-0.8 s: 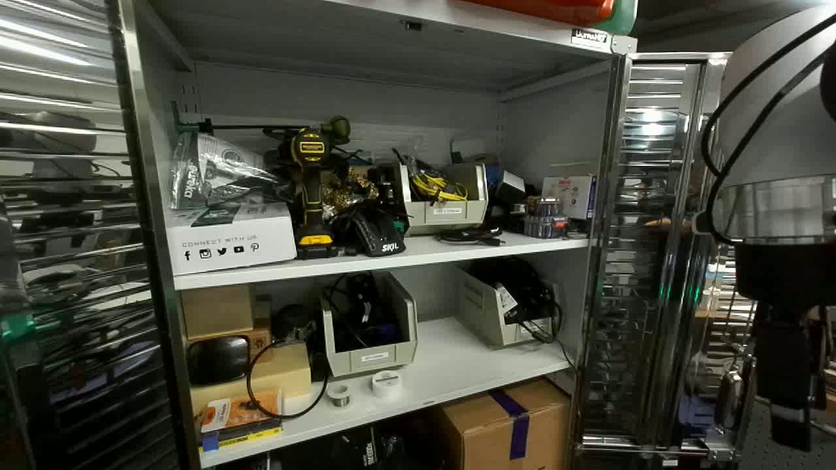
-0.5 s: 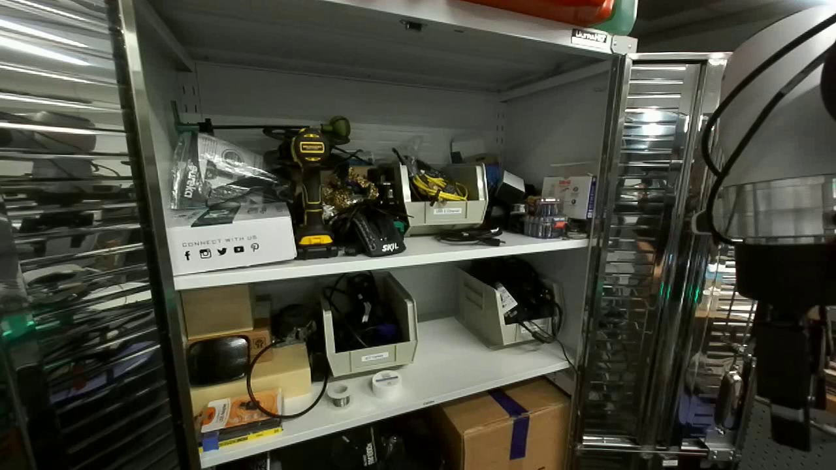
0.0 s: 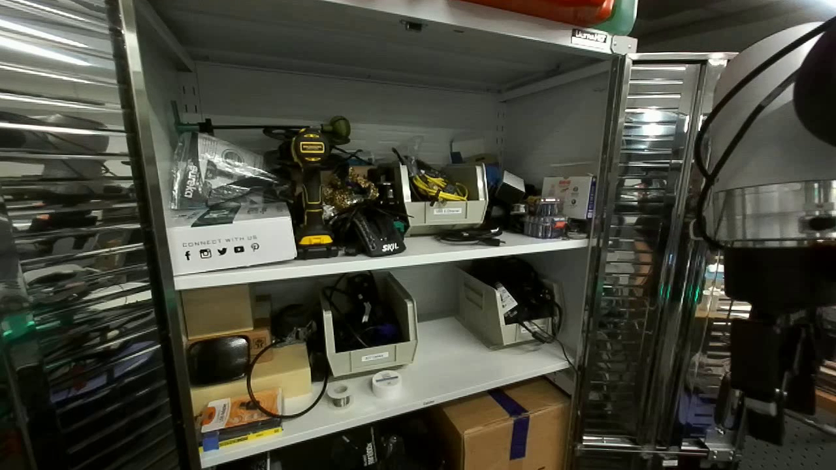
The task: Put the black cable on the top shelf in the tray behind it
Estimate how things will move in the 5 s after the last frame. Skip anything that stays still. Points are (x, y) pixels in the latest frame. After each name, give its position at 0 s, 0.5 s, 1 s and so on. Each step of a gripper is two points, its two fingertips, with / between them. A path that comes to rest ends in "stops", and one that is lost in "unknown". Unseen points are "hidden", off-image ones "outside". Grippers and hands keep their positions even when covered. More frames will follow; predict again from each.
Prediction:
black coiled cable: (470, 236) (470, 236) (470, 236) (470, 236) (470, 236) (470, 236) (469, 237) (466, 240) (461, 232) (470, 210) (466, 189)
gripper: (795, 411)/(766, 439) (669, 341)/(617, 341) (578, 286)/(529, 280) (543, 241)/(500, 230) (521, 232)/(483, 221) (509, 240)/(477, 232) (501, 245)/(490, 243) (501, 247)/(493, 247) (493, 237)/(485, 236) (505, 221)/(497, 217) (534, 189)/(527, 184)

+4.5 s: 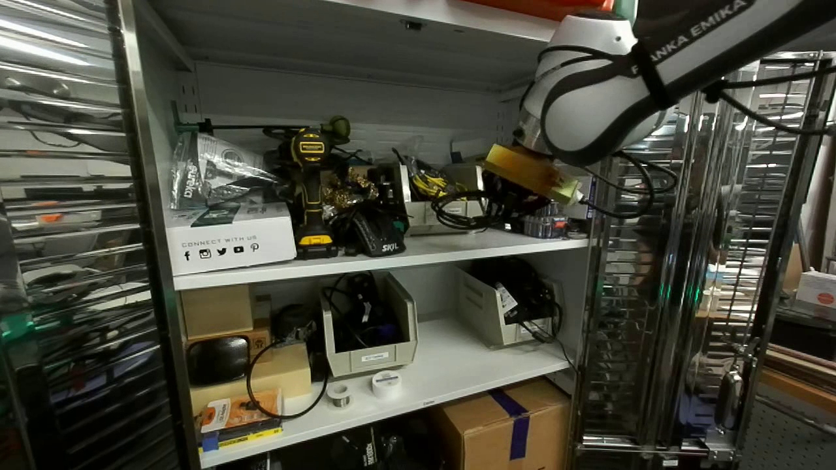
black coiled cable: (470, 211) (466, 191) (462, 170) (458, 151) (445, 157) (431, 163) (433, 166) stops
gripper: (503, 221)/(496, 218) (533, 191)/(526, 187) (517, 169)/(510, 164) (485, 167)/(480, 162) (466, 168)/(462, 164) (449, 177)/(445, 173) (456, 186)/(437, 172) (479, 174)/(450, 155) (485, 181)/(450, 168) (496, 226)/(454, 217) (568, 255)/(509, 252)

